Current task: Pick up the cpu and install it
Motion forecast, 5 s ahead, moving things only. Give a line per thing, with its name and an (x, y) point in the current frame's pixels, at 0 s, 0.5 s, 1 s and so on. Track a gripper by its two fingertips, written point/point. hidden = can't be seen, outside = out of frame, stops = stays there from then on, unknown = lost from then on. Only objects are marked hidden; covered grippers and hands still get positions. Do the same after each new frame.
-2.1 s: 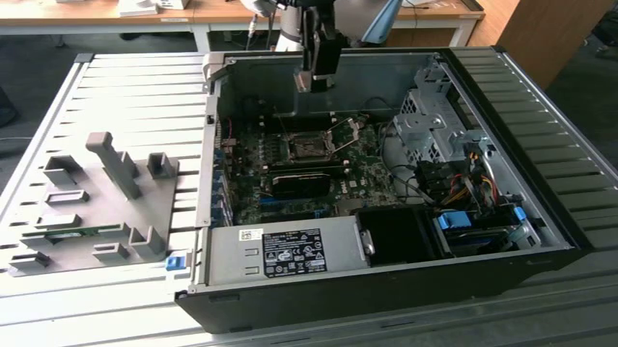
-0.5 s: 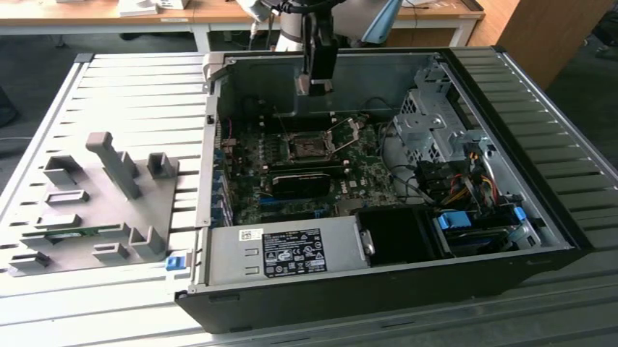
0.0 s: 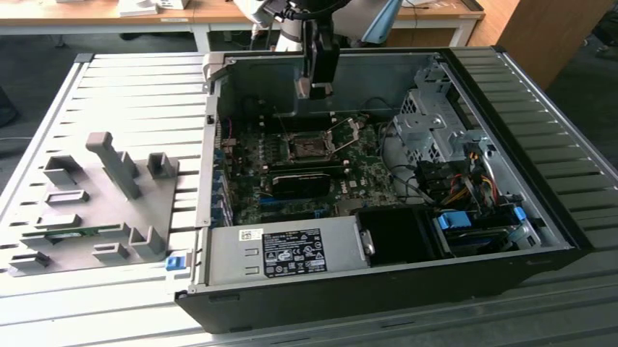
square silver CPU chip: (315, 89) (315, 89) (315, 91) (316, 93) (316, 94) (316, 96) (317, 97) (317, 98) stops
gripper: (317, 106)/(312, 86) (317, 106)/(312, 87) (317, 107)/(312, 88) (318, 109)/(313, 90) (320, 111)/(314, 92) (319, 112)/(313, 93) (319, 114)/(313, 94) (319, 115)/(313, 96) stops

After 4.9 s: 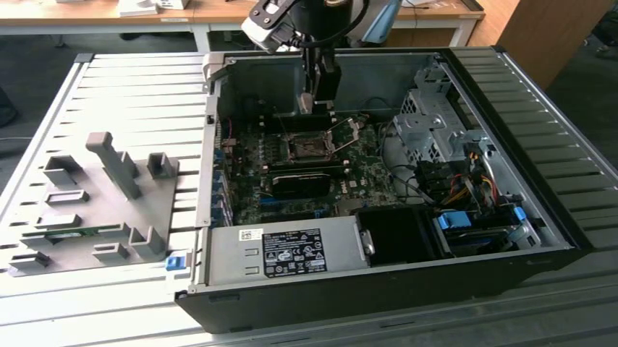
square silver CPU chip: (316, 102) (316, 104) (317, 106) (318, 108) (317, 110) (316, 113) (316, 114) (315, 117) (315, 119) stops
gripper: (319, 119)/(313, 100) (320, 120)/(314, 101) (321, 121)/(316, 103) (322, 124)/(316, 105) (321, 127)/(316, 108) (320, 127)/(316, 109) (319, 128)/(315, 111) (319, 131)/(315, 113) (318, 134)/(314, 116) stops

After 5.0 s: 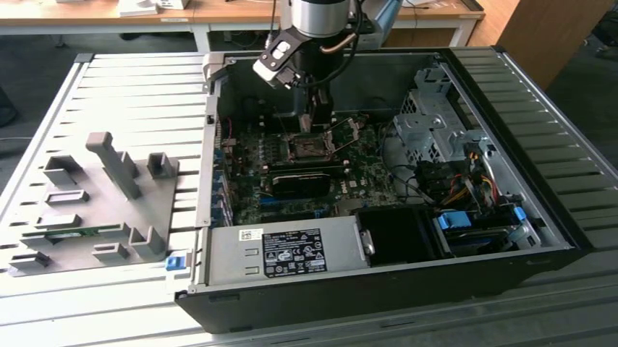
square silver CPU chip: (314, 122) (314, 125) (314, 128) (313, 131) (313, 133) (312, 135) (312, 136) stops
gripper: (318, 136)/(314, 119) (317, 139)/(313, 122) (317, 141)/(313, 124) (317, 145)/(313, 127) (317, 147)/(313, 129) (316, 149)/(312, 132) (315, 150)/(311, 133) (315, 152)/(311, 135) stops

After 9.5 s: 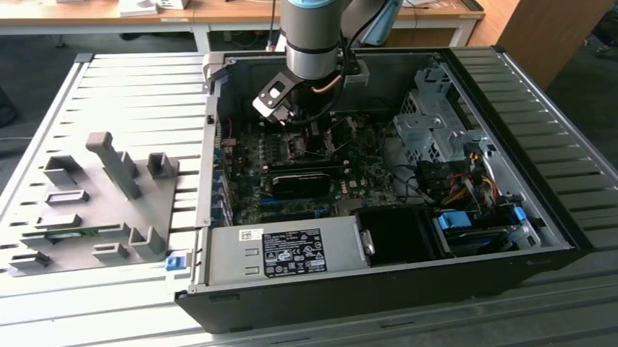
gripper: (312, 159)/(309, 142) (312, 159)/(309, 142) (313, 160)/(309, 141) (313, 159)/(309, 140) (313, 157)/(309, 138) (312, 154)/(310, 142) (311, 150)/(310, 145) stops

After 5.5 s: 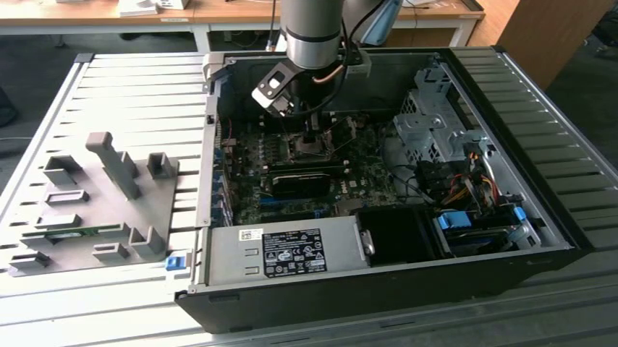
gripper: (311, 145)/(311, 145) (311, 145)/(311, 144) (311, 144)/(311, 144) (311, 144)/(311, 144) (311, 143)/(311, 143) (311, 139)/(311, 138) (311, 133)/(311, 133) (311, 136)/(311, 136) (311, 139)/(311, 139) (311, 136)/(311, 136) (311, 130)/(311, 129)

